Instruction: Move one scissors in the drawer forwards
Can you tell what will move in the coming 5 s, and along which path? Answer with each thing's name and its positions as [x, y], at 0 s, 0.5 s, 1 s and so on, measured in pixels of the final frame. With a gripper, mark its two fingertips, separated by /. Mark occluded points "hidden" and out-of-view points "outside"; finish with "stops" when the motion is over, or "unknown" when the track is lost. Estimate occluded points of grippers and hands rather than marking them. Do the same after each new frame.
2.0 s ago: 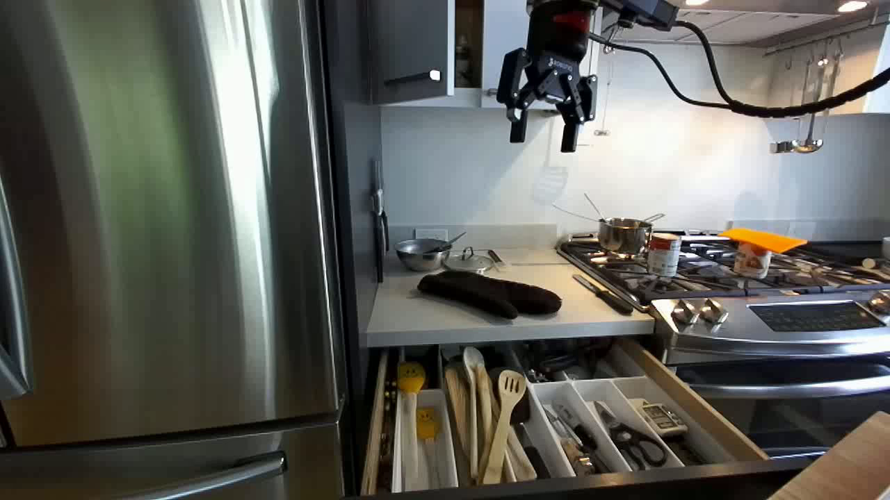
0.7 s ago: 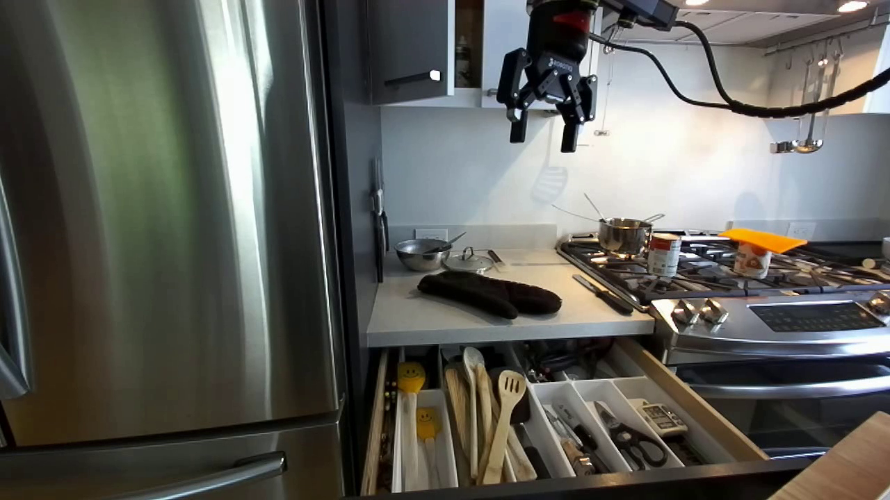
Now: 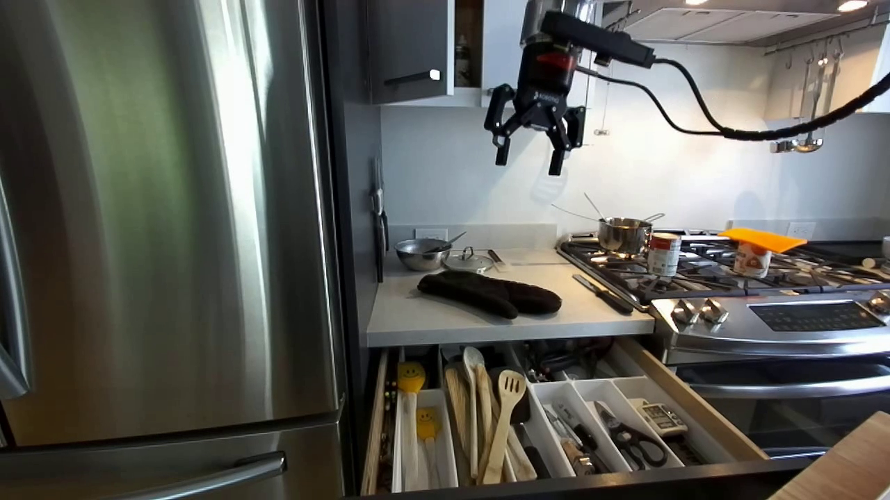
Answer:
gripper: [554, 176]/[505, 167] [565, 239]/[517, 233] [599, 276]/[554, 267] [617, 307]/[571, 296] [612, 307]/[566, 295] [610, 354]/[565, 335] [594, 364]/[557, 338] [598, 373]/[562, 348] [590, 366]/[555, 341] [592, 360]/[558, 337] [599, 358]/[566, 342]

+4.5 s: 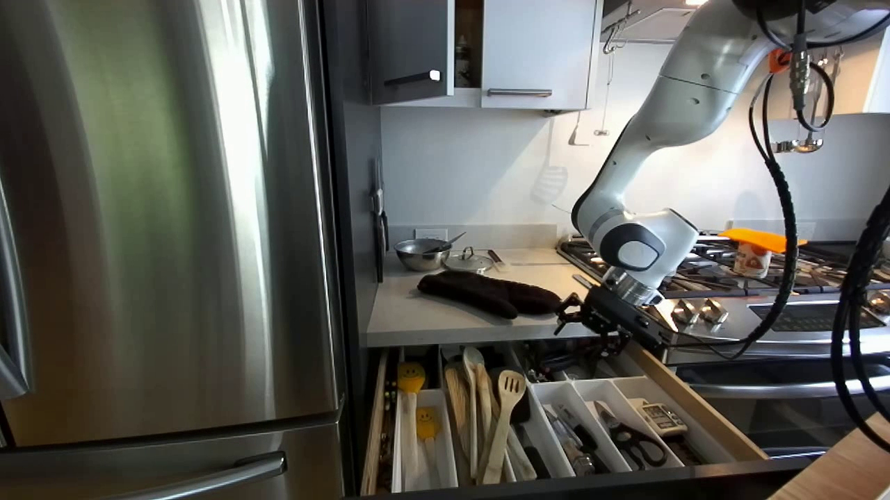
gripper: [591, 360]/[557, 336] [599, 359]/[566, 341] [598, 357]/[565, 341] [588, 343]/[561, 334] [588, 342]/[580, 341] [578, 352]/[578, 352] [562, 356]/[561, 356] [561, 356]/[560, 356] [568, 351]/[567, 351] [562, 350]/[562, 350] [560, 350]/[560, 350]

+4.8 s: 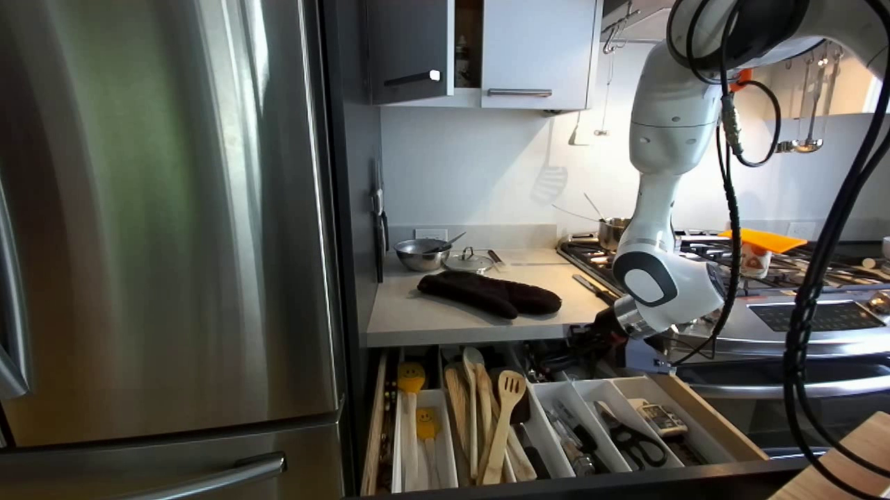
dark-handled long scissors: [555, 356] [555, 356] [555, 356] [555, 356] [555, 356] [560, 362] [573, 369] [587, 379] [599, 395] [605, 403] [610, 408]
gripper: [562, 350]/[561, 350] [559, 350]/[559, 350] [556, 351]/[556, 351] [555, 351]/[555, 351] [555, 353]/[555, 353] [559, 365]/[559, 365] [571, 372]/[570, 372] [584, 379]/[584, 379] [609, 422]/[609, 422] [613, 425]/[612, 426] [622, 434]/[622, 434]

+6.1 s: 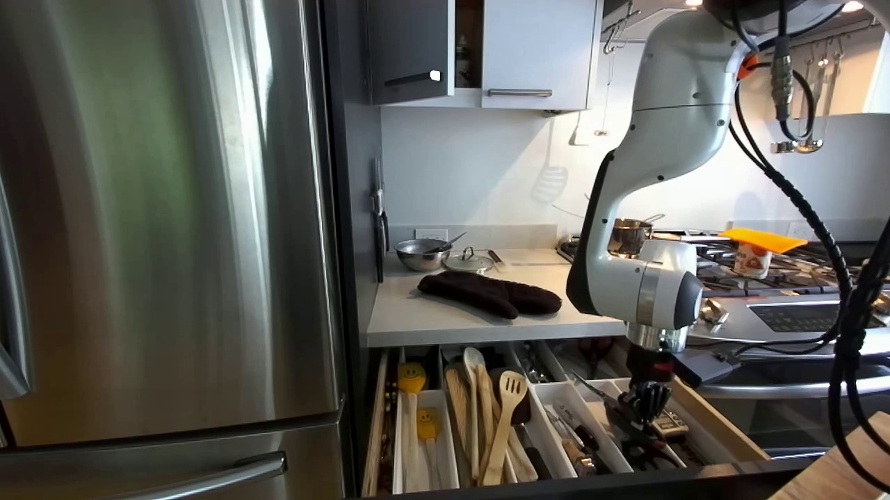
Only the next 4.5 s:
gripper: [639, 441]/[639, 441] [653, 440]/[653, 440] [651, 438]/[651, 438] [627, 419]/[626, 419] [619, 405]/[618, 405] [621, 402]/[620, 402] [633, 428]/[629, 430] [640, 399]/[616, 403] [644, 360]/[610, 362] [651, 342]/[618, 347]

